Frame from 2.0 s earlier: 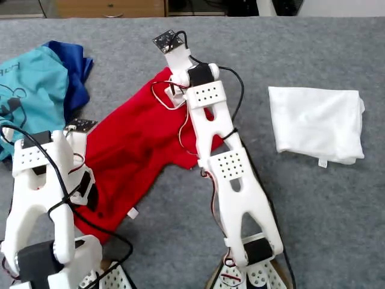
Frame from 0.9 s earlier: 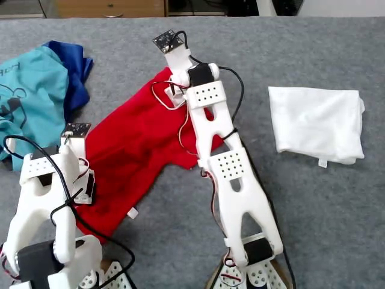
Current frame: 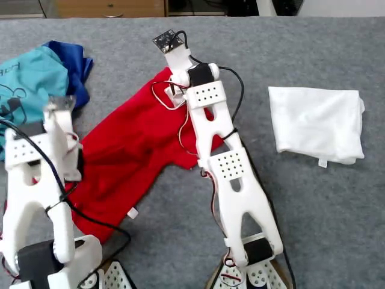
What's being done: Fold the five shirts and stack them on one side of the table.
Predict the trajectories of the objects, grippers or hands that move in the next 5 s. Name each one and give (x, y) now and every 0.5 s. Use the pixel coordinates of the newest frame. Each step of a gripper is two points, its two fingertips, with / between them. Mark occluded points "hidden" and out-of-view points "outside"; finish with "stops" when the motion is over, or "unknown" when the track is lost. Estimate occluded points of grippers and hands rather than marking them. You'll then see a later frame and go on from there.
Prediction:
red t-shirt: (137, 150) (131, 148) (175, 116) (189, 139) (171, 144) (147, 117) (149, 117) (153, 134) (161, 150) (165, 159) (165, 159)
left gripper: (64, 172)/(68, 173) (41, 132)/(46, 134) (10, 116)/(11, 121) (0, 132)/(2, 137) (11, 115)/(15, 118) (24, 75)/(29, 76) (42, 73)/(46, 75) (58, 110)/(63, 111) (63, 151)/(68, 152) (68, 180)/(72, 182) (70, 192)/(75, 194)
right gripper: (180, 92)/(184, 90) (183, 71)/(188, 69) (273, 18)/(300, 17) (302, 4)/(323, 3) (253, 2)/(265, 1) (194, 1)/(200, 0) (203, 5)/(209, 2) (221, 44)/(226, 42) (234, 89)/(239, 87) (243, 126)/(248, 124) (246, 149)/(251, 147)

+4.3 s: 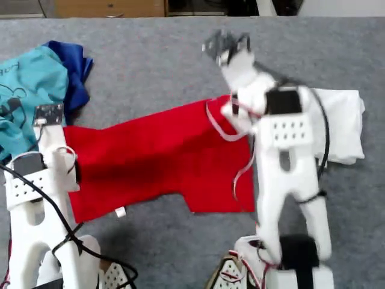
left gripper: (67, 176)/(72, 177) (69, 187)/(74, 189) (71, 199)/(76, 201) (73, 211)/(78, 213) (74, 211)/(85, 217) (70, 207)/(84, 214) (57, 181)/(72, 183) (60, 168)/(74, 165) (67, 170)/(81, 167) stops
right gripper: (242, 117)/(247, 114) (245, 140)/(249, 137) (248, 163)/(252, 161) (251, 186)/(255, 184) (249, 191)/(257, 185) (248, 190)/(261, 181) (223, 169)/(239, 159) (197, 173)/(214, 162) (206, 191)/(220, 177) (214, 197)/(225, 181) (218, 198)/(227, 179)

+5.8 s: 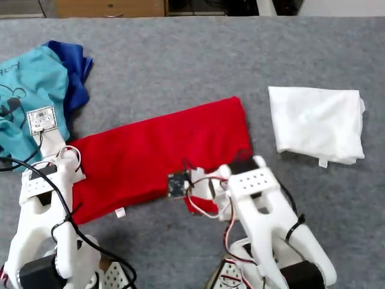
red t-shirt: (165, 159) (165, 159) (165, 160) (160, 157) (155, 154) stops
left gripper: (67, 171)/(81, 167) (67, 171)/(81, 167) (67, 171)/(81, 167) (67, 171)/(81, 167) (67, 171)/(81, 167) (70, 174)/(84, 173) (70, 175)/(84, 173) (68, 178)/(83, 176) (63, 186)/(79, 182) (58, 193)/(76, 187) (64, 190)/(80, 184)
right gripper: (222, 211)/(222, 189) (222, 213)/(221, 195) (222, 208)/(222, 203) (215, 166)/(215, 161) (208, 125)/(208, 120) (211, 117)/(213, 98) (224, 140)/(230, 88) (229, 168)/(238, 129) (232, 156)/(245, 130) (234, 145)/(251, 132) (234, 145)/(251, 132)

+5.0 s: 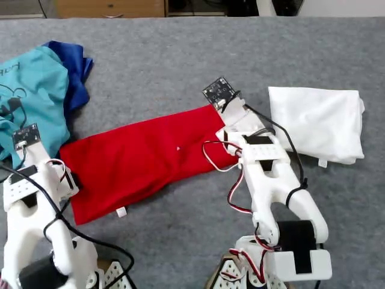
red t-shirt: (155, 154) (155, 154) (156, 153) (176, 148) (196, 141) (202, 137) (203, 137) (203, 139) (203, 140) (204, 140) (207, 140)
left gripper: (64, 190)/(80, 184) (70, 183)/(82, 180) (76, 171)/(81, 170) (123, 148)/(128, 149) (189, 130)/(194, 131) (224, 124)/(230, 126) (195, 117)/(204, 119) (133, 105)/(146, 107) (97, 116)/(112, 116) (100, 150)/(114, 148) (100, 150)/(114, 147)
right gripper: (234, 145)/(251, 132) (234, 145)/(251, 132) (234, 144)/(251, 131) (248, 117)/(259, 96) (298, 100)/(308, 71) (327, 103)/(340, 70) (297, 105)/(311, 78) (244, 107)/(259, 89) (210, 110)/(222, 100) (210, 117)/(218, 108) (246, 130)/(252, 117)

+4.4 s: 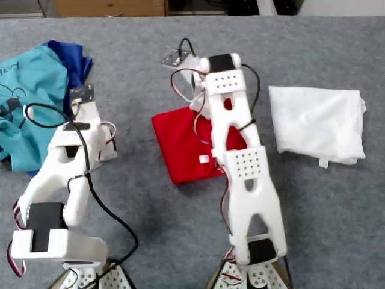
left gripper: (100, 151)/(114, 148) (100, 150)/(114, 148) (100, 149)/(114, 147) (131, 137)/(145, 136) (162, 125)/(175, 126) (166, 122)/(178, 123) (159, 120)/(172, 121) (155, 128)/(168, 129) (150, 127)/(164, 129) (145, 127)/(160, 128) (140, 128)/(155, 129)
right gripper: (203, 115)/(211, 106) (239, 127)/(245, 115) (274, 140)/(279, 124) (263, 144)/(269, 129) (252, 148)/(259, 135) (254, 129)/(263, 118) (246, 99)/(257, 91) (248, 101)/(260, 96) (255, 125)/(268, 125) (262, 149)/(277, 154) (252, 153)/(266, 160)

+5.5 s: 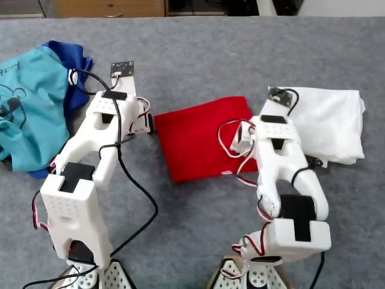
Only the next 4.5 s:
red t-shirt: (209, 140) (206, 139) (206, 138) (205, 137) (205, 136) (204, 134) (208, 126) (249, 105) (305, 104) (325, 114)
left gripper: (137, 129)/(153, 129) (138, 129)/(153, 129) (138, 129)/(153, 129) (142, 128)/(156, 127) (152, 126)/(163, 123) (161, 124)/(168, 122) (170, 109)/(175, 108) (206, 88)/(211, 87) (252, 93)/(257, 92) (269, 107)/(276, 108)
right gripper: (238, 150)/(251, 157) (231, 148)/(239, 153) (232, 148)/(237, 151) (232, 146)/(237, 148) (234, 145)/(239, 148) (234, 144)/(239, 146) (236, 134)/(241, 136) (270, 117)/(274, 120) (322, 120)/(326, 125) (334, 134)/(340, 140)

